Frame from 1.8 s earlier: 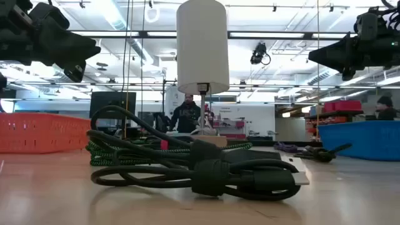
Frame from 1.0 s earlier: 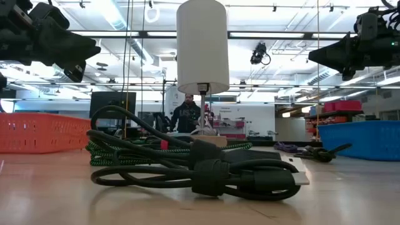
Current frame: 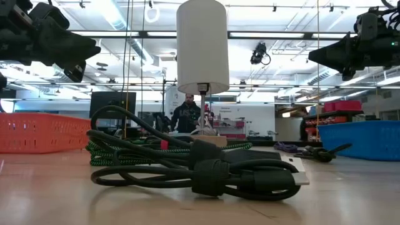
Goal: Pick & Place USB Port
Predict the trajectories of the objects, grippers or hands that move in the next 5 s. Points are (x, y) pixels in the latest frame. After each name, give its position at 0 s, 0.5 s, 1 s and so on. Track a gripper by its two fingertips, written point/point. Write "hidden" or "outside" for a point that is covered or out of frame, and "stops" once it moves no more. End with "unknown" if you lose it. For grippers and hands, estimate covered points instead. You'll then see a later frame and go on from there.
purple braided cable: (291, 148) (291, 148) (291, 148) (291, 148) (291, 148) (291, 148) (291, 148) (291, 148) (289, 147) (302, 103) (342, 58)
robot's left gripper: (99, 50)/(95, 44) (101, 49)/(97, 43) (104, 51)/(100, 45) (107, 55)/(106, 50) stops
robot's right gripper: (308, 56)/(308, 58) (308, 58)/(308, 60) (314, 36)/(315, 39) (293, 52)/(295, 54) (268, 112)/(271, 113) (274, 128)/(283, 130) (275, 143)/(288, 144) (279, 152)/(291, 151) (288, 154)/(289, 154) (297, 109)/(298, 109) (336, 61)/(336, 62)

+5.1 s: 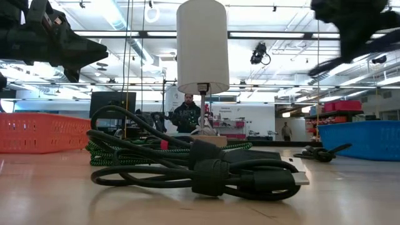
purple braided cable: (356, 54) (384, 89) (384, 105) (380, 119) (380, 119) (379, 121) (367, 119) (359, 124) (356, 126) stops
robot's right gripper: (347, 63)/(347, 63) (365, 94)/(366, 94) (367, 105)/(371, 105) (361, 108)/(379, 105) (361, 118)/(378, 116) (371, 125)/(373, 125) (351, 125)/(358, 124) (340, 118)/(356, 116) (280, 84)/(291, 93) (295, 135)/(306, 141) (298, 139)/(313, 144)

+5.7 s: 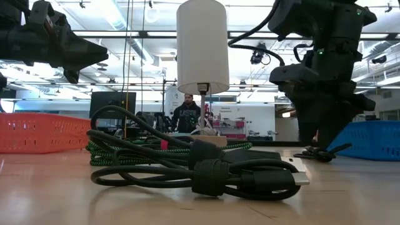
black cable with black strap: (321, 153) (328, 153) (329, 141) (289, 89) (244, 38) (225, 12) (225, 6) (224, 8) (225, 8) (229, 7) (229, 7)
robot's left gripper: (108, 56)/(106, 52) (108, 57)/(106, 52) (108, 57)/(106, 52) (108, 55)/(107, 50) (115, 20)/(112, 12) outside outside outside outside (213, 13)/(214, 7) (214, 6)/outside
robot's right gripper: (302, 146)/(319, 150) (312, 159)/(321, 160) (313, 144)/(313, 144) (280, 92)/(280, 92) (231, 37)/(231, 37) outside outside outside outside outside outside

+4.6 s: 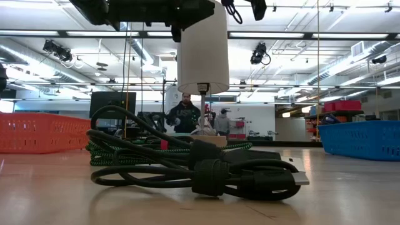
black cable with black strap: (230, 7) (229, 7) (227, 9) (222, 9) (223, 8) (194, 21) (138, 45) (70, 71) (46, 79) hidden hidden
robot's left gripper: (214, 11)/(214, 6) (214, 5)/outside outside outside outside (203, 16)/(203, 15) (135, 48)/(135, 48) (66, 67)/(66, 67) (45, 83)/(45, 83) (38, 93)/(41, 92) (72, 92)/(75, 92)
robot's right gripper: outside outside outside outside outside outside/(224, 5) (235, 7)/(236, 13) (235, 9)/(237, 15) stops

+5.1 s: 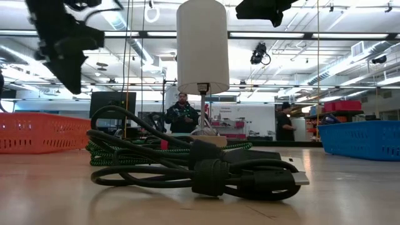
looped black cable: (128, 141) (128, 141) (128, 141) (128, 141) (128, 137) (128, 134) (123, 129) (100, 115) (77, 102) (56, 92) (44, 101)
robot's left gripper: (78, 94)/(81, 94) (115, 99)/(112, 100) (127, 125)/(120, 127) (125, 141)/(119, 142) (131, 147)/(125, 149) (126, 146)/(125, 146) (121, 121)/(121, 121) (92, 84)/(92, 83) (65, 90)/(65, 89) (61, 91)/(63, 90) (59, 93)/(62, 90)

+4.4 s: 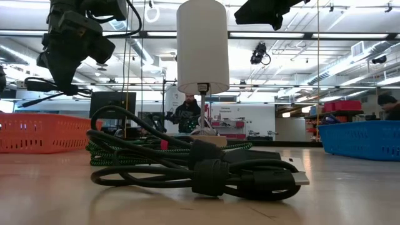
looped black cable: (58, 91) (46, 99) (34, 108) stops
black cable with red strap: (164, 144) (164, 144) (164, 144) (164, 144) (164, 144) (164, 144) (164, 144) (166, 144) (152, 109) (118, 94) (78, 84)
robot's left gripper: (64, 91)/(66, 90) (56, 91)/(59, 89) (84, 92)/(86, 89) (141, 80)/(135, 79) (153, 122)/(148, 123) (165, 119)/(160, 120) (173, 137)/(166, 140) (172, 156)/(170, 157) (166, 112)/(165, 111) (94, 87)/(94, 86) (64, 85)/(67, 84)
robot's right gripper: (235, 17)/(237, 22) (236, 18)/(237, 23) (236, 18)/(237, 23) (235, 18)/(237, 23) (235, 17)/(237, 22) (235, 17)/(237, 22) (235, 17)/(237, 23) (237, 27)/(238, 32) stops

